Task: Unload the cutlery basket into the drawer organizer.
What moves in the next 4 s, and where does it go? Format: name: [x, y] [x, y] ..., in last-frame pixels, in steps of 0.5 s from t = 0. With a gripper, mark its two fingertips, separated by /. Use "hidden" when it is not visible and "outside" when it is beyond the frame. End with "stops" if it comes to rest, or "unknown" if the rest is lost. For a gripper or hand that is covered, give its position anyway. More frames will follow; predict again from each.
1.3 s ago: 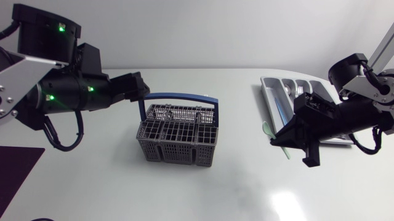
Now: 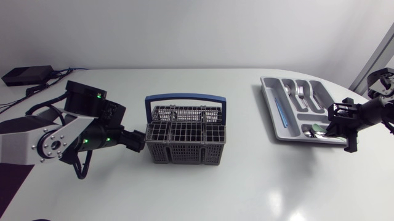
robot's left gripper: [124, 132]/[146, 141] [121, 128]/[144, 136] [111, 123]/[136, 132] [93, 120]/[122, 128] [67, 115]/[100, 120] [55, 127]/[90, 131] [53, 138]/[86, 140] stops
robot's right gripper: [324, 137]/[324, 135] [330, 136]/[330, 135] [322, 143]/[322, 121] [285, 140]/[294, 115] [274, 134]/[294, 115] [299, 120]/[331, 108] [311, 125]/[348, 117] [316, 130]/[355, 127] [311, 136]/[348, 135]

